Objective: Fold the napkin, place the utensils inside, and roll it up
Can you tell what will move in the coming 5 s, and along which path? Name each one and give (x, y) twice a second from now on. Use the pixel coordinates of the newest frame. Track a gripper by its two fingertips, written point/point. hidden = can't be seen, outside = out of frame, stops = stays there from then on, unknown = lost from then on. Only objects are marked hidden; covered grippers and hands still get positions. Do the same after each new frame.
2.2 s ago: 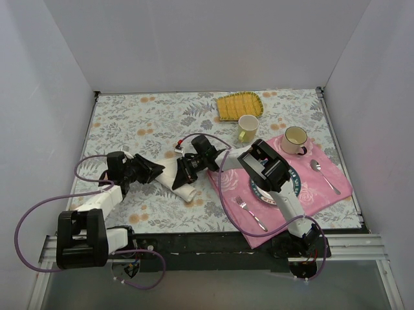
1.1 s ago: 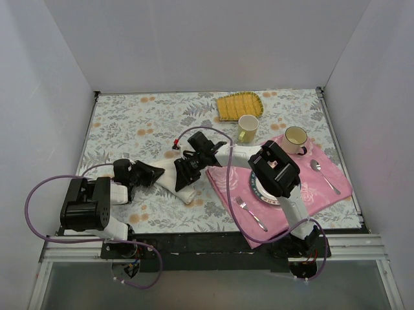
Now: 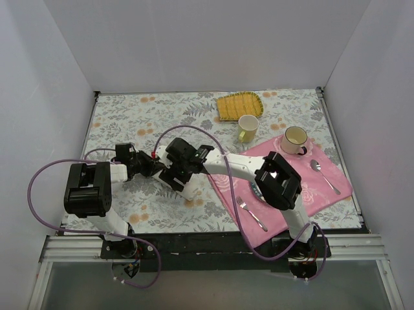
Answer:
robot's left gripper: (164, 167)/(165, 165) (165, 166)/(166, 165) (165, 166)/(166, 164) (164, 165)/(165, 162) (147, 145)/(151, 139) (160, 167)/(163, 162) (165, 173)/(167, 169) (164, 171)/(166, 167) (165, 170)/(167, 166) (164, 169)/(167, 166) (158, 151)/(162, 145)
robot's right gripper: (174, 189)/(181, 175) (164, 190)/(169, 174) (168, 183)/(173, 171) (169, 180)/(170, 177) (166, 183)/(167, 181) (169, 184)/(171, 184) (172, 184)/(173, 184) (173, 181)/(179, 179) (176, 185)/(183, 173) (178, 191)/(183, 179) (180, 185)/(181, 183)

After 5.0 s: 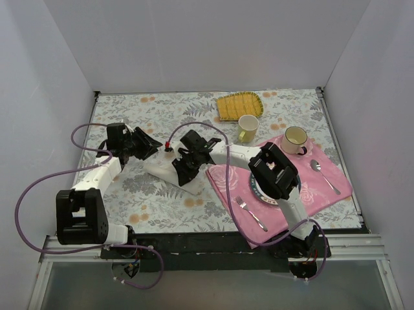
white cloth napkin: (174, 177) (176, 177) (177, 177) (177, 176) (176, 174) (175, 174) (170, 175) (166, 176) (166, 179) (170, 181) (172, 182)
robot's left gripper: (158, 149)/(162, 144) (168, 166)/(172, 161) (169, 168)/(173, 163) (169, 168)/(173, 163) (170, 167)/(174, 162) (170, 167)/(174, 162) (169, 166)/(173, 161) (154, 147)/(160, 141) (157, 163)/(163, 156) (162, 175)/(167, 167) (163, 173)/(168, 166)
robot's right gripper: (180, 184)/(181, 183) (179, 184)/(180, 183) (180, 184)/(186, 179) (188, 183)/(193, 177) (181, 182)/(187, 167) (179, 189)/(182, 173) (181, 181)/(182, 175) (171, 184)/(172, 181) (173, 187)/(174, 187) (178, 189)/(178, 189) (179, 185)/(185, 181)

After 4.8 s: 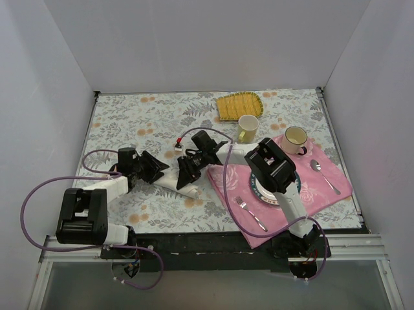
white cloth napkin: (172, 182) (172, 181) (171, 180) (173, 179) (175, 176) stops
robot's left gripper: (163, 173)/(168, 166) (163, 172)/(168, 165) (164, 172)/(169, 165) (157, 157)/(164, 150) (162, 162)/(168, 155) (166, 167)/(172, 160) (167, 166)/(172, 159) (167, 165)/(173, 158) (167, 162)/(173, 155) (154, 157)/(160, 148) (137, 162)/(141, 151)
robot's right gripper: (177, 188)/(180, 187) (178, 188)/(185, 177) (182, 193)/(188, 179) (183, 187)/(185, 184) (182, 184)/(184, 184) (182, 186)/(184, 186) (185, 181)/(191, 177) (186, 180)/(192, 175) (186, 179)/(193, 171) (173, 179)/(180, 165) (173, 182)/(179, 170)

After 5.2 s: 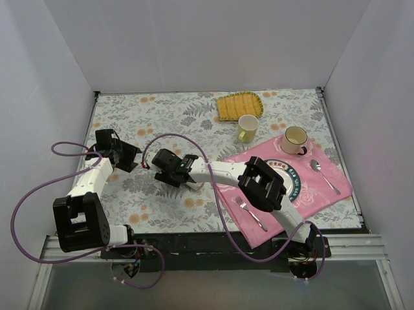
white cloth napkin: (177, 175) (177, 174) hidden (178, 162) (183, 159) stops
robot's left gripper: (137, 163)/(141, 152) (136, 165)/(140, 154) (136, 166)/(140, 155) (143, 162)/(146, 152) (164, 152)/(166, 145) (172, 145)/(173, 142) (180, 155)/(181, 152) (178, 159)/(179, 157) stops
robot's right gripper: (175, 180)/(179, 170) (177, 172)/(177, 170) (175, 169)/(176, 167) (178, 162)/(180, 161) (184, 158)/(186, 158) (182, 159)/(183, 160) (184, 160)/(185, 161) (182, 157)/(186, 156) (183, 160)/(185, 159) (183, 163)/(184, 162) (183, 172)/(184, 171)

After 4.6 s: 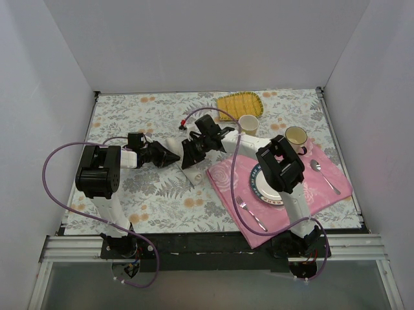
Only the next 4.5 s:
robot's left gripper: (179, 159)/(179, 157) (178, 159)/(179, 157) (178, 158)/(179, 157) (177, 141)/(178, 139) (179, 143)/(179, 141) (176, 135)/(177, 133) (174, 131)/(175, 129) (176, 134)/(177, 132) (185, 145)/(188, 141) (196, 124)/(202, 122)
robot's right gripper: (182, 168)/(184, 167) (180, 165)/(181, 165) (179, 165)/(180, 165) (180, 164)/(180, 164) (180, 164)/(181, 164) (180, 164)/(180, 164) (178, 160)/(179, 160) (180, 158)/(181, 158) (206, 156)/(207, 155) (258, 138)/(282, 132)

